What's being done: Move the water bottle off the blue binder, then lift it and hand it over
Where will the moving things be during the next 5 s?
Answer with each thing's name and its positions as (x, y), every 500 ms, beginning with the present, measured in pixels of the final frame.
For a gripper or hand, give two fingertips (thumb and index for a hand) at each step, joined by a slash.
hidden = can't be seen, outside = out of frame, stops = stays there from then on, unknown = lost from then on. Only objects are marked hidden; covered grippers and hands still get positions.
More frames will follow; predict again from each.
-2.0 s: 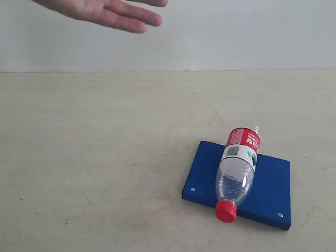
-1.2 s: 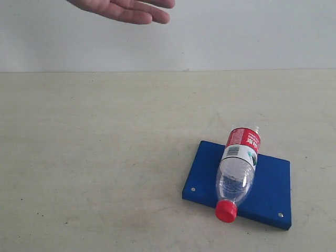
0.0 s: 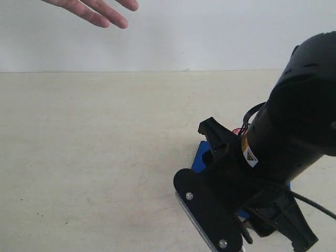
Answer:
clear water bottle with red cap and label: (238, 169) (238, 169) (238, 169) (238, 169) hidden hidden (323, 121) (326, 127) (329, 129) stops
human hand: (97, 0)/(136, 7) (96, 0)/(133, 6) (99, 0)/(132, 2) (100, 0)/(133, 2) (102, 0)/(138, 5) (99, 0)/(135, 6) (95, 0)/(130, 6) (97, 0)/(129, 10) (99, 0)/(134, 3) (98, 0)/(133, 0) (96, 0)/(130, 0)
robot's right gripper: (246, 219)/(216, 180) (244, 223)/(211, 190) (240, 225)/(207, 196) (244, 220)/(211, 194) (225, 210)/(209, 195) (256, 80)/(274, 67) (323, 53)/outside outside (323, 64)/outside outside (176, 162)/(177, 161)

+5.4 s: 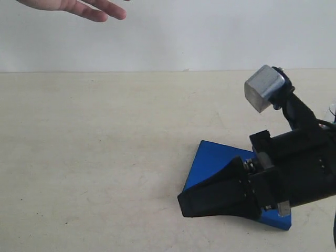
human hand: (94, 0)/(128, 0) (97, 0)/(132, 2) outside (118, 0)/(144, 0) (116, 0)/(144, 1) (115, 0)/(142, 2) (114, 0)/(142, 2) outside outside (114, 0)/(141, 1) (114, 0)/(142, 1)
robot's left gripper: outside outside outside (89, 144)/(92, 144) (80, 151)/(82, 152) (87, 144)/(90, 145) (87, 144)/(90, 145) (96, 154)/(98, 155) (120, 138)/(132, 139) (87, 156)/(106, 159) (120, 123)/(138, 126)
robot's right gripper: (181, 205)/(181, 205) (185, 187)/(187, 187) (176, 115)/(191, 119) (186, 121)/(187, 121) outside outside outside (320, 211)/(320, 211) (280, 219)/(301, 220) outside outside

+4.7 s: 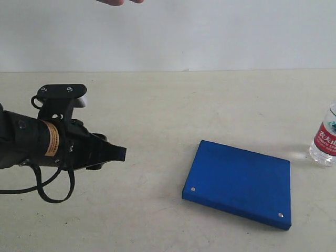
blue binder: (240, 183) (240, 183) (240, 183) (229, 176) (218, 168) (208, 161) (204, 159) (202, 160) (199, 162) (196, 164) (196, 164)
human hand: (114, 0)/(141, 1) (114, 0)/(142, 1) (117, 0)/(144, 2) (116, 0)/(146, 3) (116, 0)/(147, 5) (115, 0)/(148, 6) (114, 0)/(146, 8) stops
robot's left gripper: (95, 150)/(114, 153) (120, 131)/(138, 132) (156, 173)/(172, 172) (160, 174)/(176, 173) (167, 188)/(182, 188) (145, 180)/(161, 178) (136, 174)/(153, 172) (142, 165)/(158, 158) (134, 147)/(150, 137) (138, 161)/(152, 148) (147, 160)/(161, 149)
robot's right gripper: outside (331, 186)/outside (264, 205)/(296, 218) (282, 184)/(312, 198) (267, 198)/(294, 212) (226, 162)/(240, 183) (229, 161)/(245, 179) (238, 160)/(241, 164) (230, 190)/(230, 191) (210, 140)/(210, 140) (207, 134)/(207, 134)

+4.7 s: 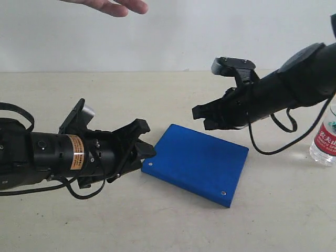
blue binder: (196, 164) (196, 164) (196, 164) (182, 191) (185, 194) (193, 190) (201, 186) (196, 188) (186, 191) (176, 192) (166, 198)
human hand: (113, 0)/(146, 8) (114, 0)/(147, 10) (115, 0)/(150, 2) (116, 0)/(152, 0) (117, 0)/(153, 1) (118, 0)/(154, 1) stops
robot's left gripper: (141, 162)/(155, 150) (148, 159)/(162, 148) (136, 153)/(149, 140) (129, 171)/(140, 156) (83, 193)/(95, 180) (105, 226)/(132, 204) (151, 194)/(171, 175) (181, 196)/(200, 182) (179, 177)/(198, 162) (146, 196)/(174, 189) (138, 179)/(167, 176)
robot's right gripper: (206, 127)/(206, 127) (206, 139)/(207, 138) (199, 158)/(199, 158) (212, 156)/(212, 156) (199, 200)/(199, 200) (199, 194)/(199, 194) (217, 195)/(217, 195) (201, 204)/(201, 204) (197, 189)/(197, 189) (181, 185)/(181, 185) (172, 179)/(172, 179)

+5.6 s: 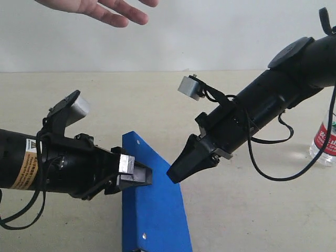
blue binder: (154, 206) (131, 171) (109, 136) (59, 136) (48, 123) (84, 94) (128, 63) (152, 37) (155, 50) (154, 64) (150, 67)
human hand: (119, 0)/(156, 3) (118, 0)/(150, 6) (118, 0)/(144, 10) (130, 90)/(142, 69) (93, 94)/(107, 75) (103, 62)/(117, 47) (129, 29)/(140, 15) outside (161, 5)/(155, 0) (162, 9)/(156, 0) (158, 12)/(153, 0)
robot's left gripper: (130, 178)/(153, 176) (130, 174)/(143, 175) (92, 104)/(104, 105) (48, 130)/(60, 132) (22, 81)/(35, 84) (9, 71)/(27, 75) outside outside outside stops
robot's right gripper: (170, 178)/(170, 178) (171, 175)/(171, 175) (212, 51)/(212, 51) outside outside outside outside outside outside outside outside

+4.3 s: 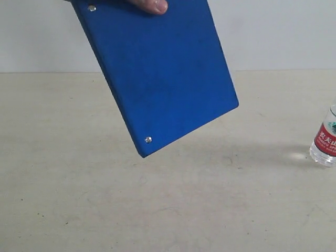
blue binder: (156, 63) (152, 66) (148, 69) (146, 76) (144, 82) (149, 93) (146, 84) (101, 47) (80, 61) (85, 69) (94, 75)
human hand: (164, 8)/(158, 0) (160, 10)/(155, 0) (156, 14)/(152, 0) (155, 25)/(153, 3) (153, 36)/(153, 6) (148, 49)/(142, 37) (113, 42)/(103, 80) (56, 8)/(68, 54) (56, 25)/(58, 59) (59, 30)/(60, 64) (58, 27)/(60, 66)
robot's right gripper: outside outside (327, 154)/(327, 154) (319, 188)/(320, 188) outside outside outside outside stops

